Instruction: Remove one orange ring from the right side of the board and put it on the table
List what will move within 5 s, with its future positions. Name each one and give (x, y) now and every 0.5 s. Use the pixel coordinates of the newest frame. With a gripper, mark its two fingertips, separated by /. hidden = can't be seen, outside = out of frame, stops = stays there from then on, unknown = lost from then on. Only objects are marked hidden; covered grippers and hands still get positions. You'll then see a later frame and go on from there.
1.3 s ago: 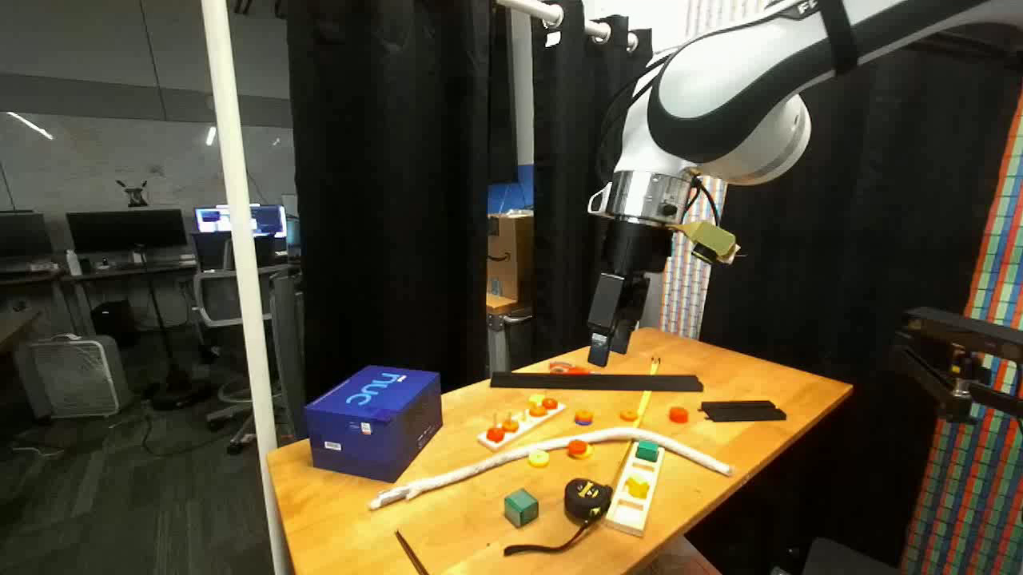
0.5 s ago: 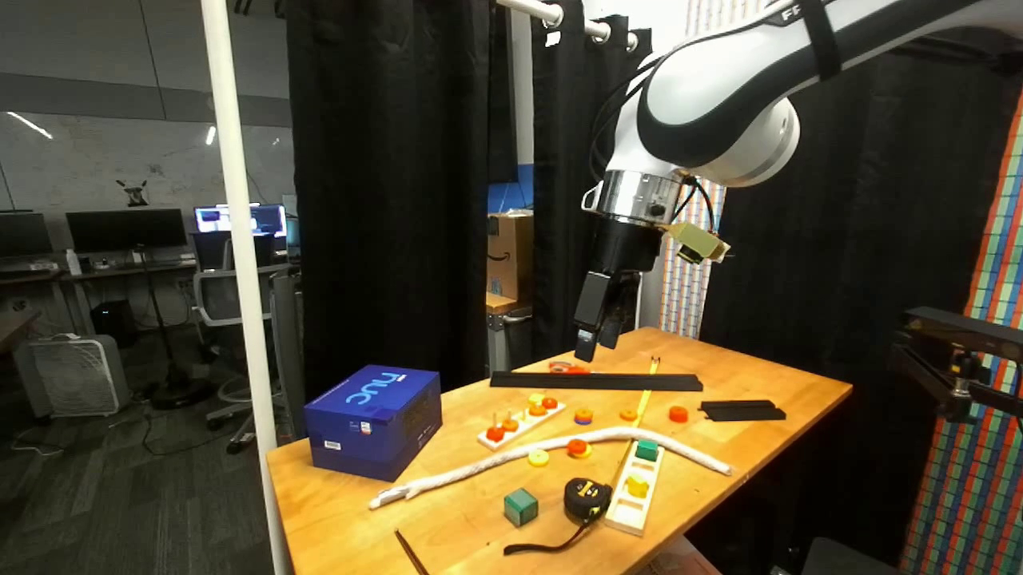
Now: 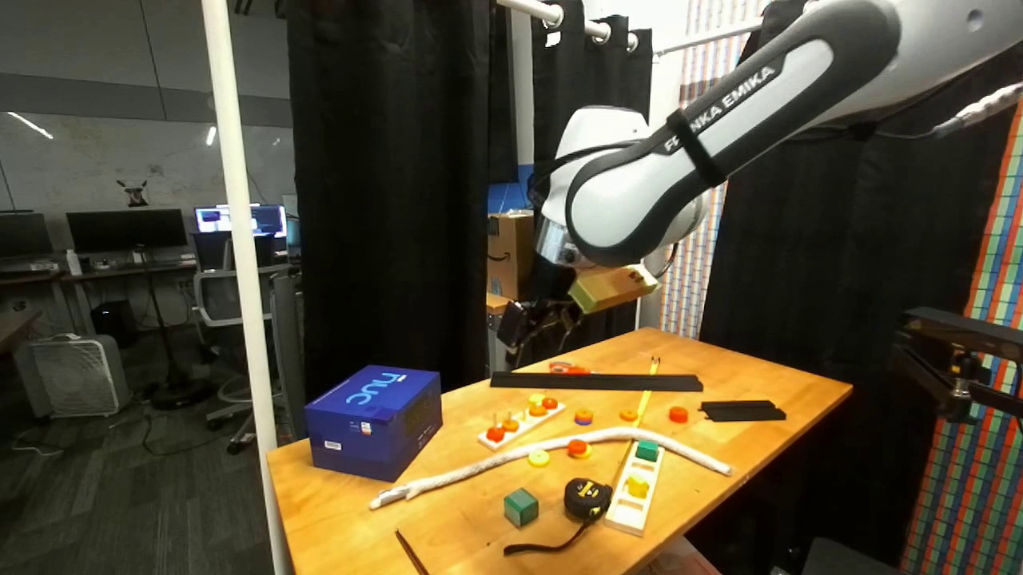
gripper: (553, 346)/(513, 362) (553, 332)/(511, 347) (533, 339)/(488, 350) (542, 337)/(501, 339) (542, 351)/(506, 343) (546, 360)/(518, 347) (553, 379)/(528, 366) (552, 399)/(526, 387) (547, 403)/(517, 391) (549, 411)/(514, 401) (550, 415)/(512, 406)

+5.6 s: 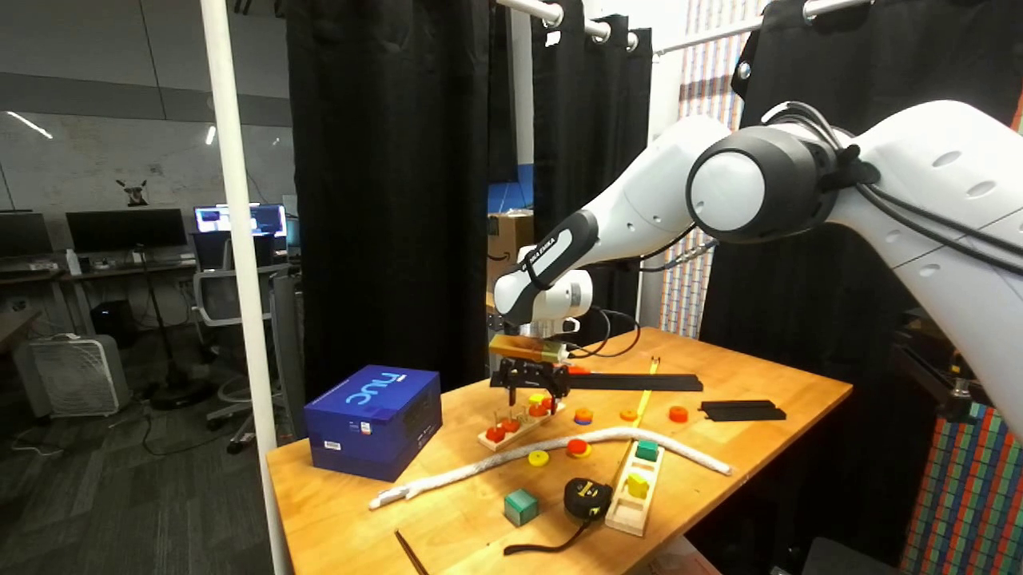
orange ring: (537, 410) (537, 410) (537, 410) (536, 409) (532, 401) (537, 386) (550, 380) (560, 383) (571, 383) (585, 383) (590, 386)
gripper: (553, 413)/(515, 405) (557, 412)/(518, 406) (553, 414)/(523, 409) (544, 413)/(528, 410) (540, 404)/(523, 400) (547, 388)/(530, 385) (559, 383)/(543, 380) (571, 388)/(555, 386) (581, 387)/(564, 384) (594, 387)/(578, 384) (600, 389)/(584, 386)

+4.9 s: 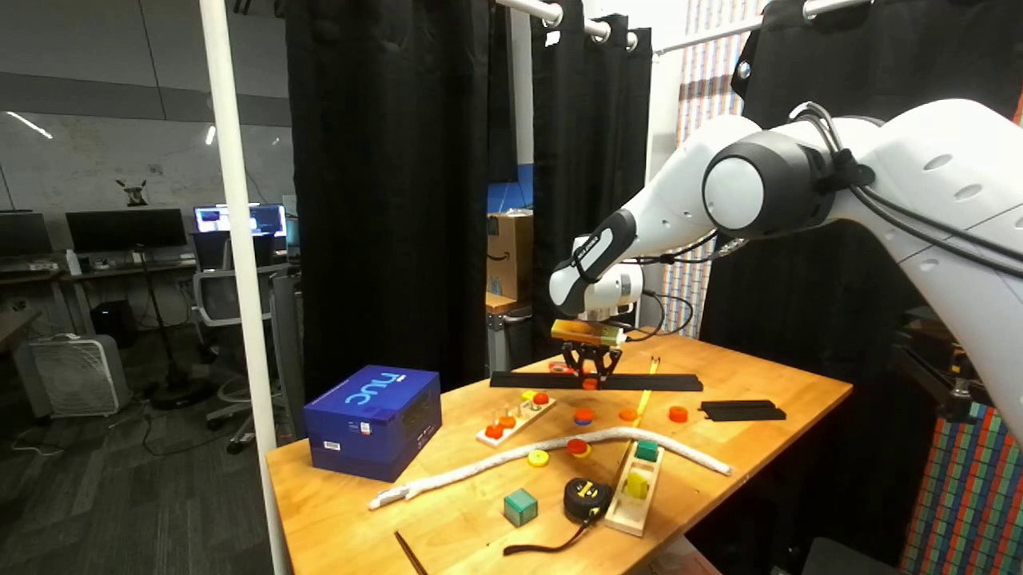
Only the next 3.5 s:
gripper: (599, 388)/(583, 385) (604, 393)/(587, 390) (615, 393)/(579, 387) (606, 362)/(568, 361) (604, 298)/(563, 306) (636, 210)/(597, 228) (723, 158)/(676, 165) (767, 187)/(727, 187)

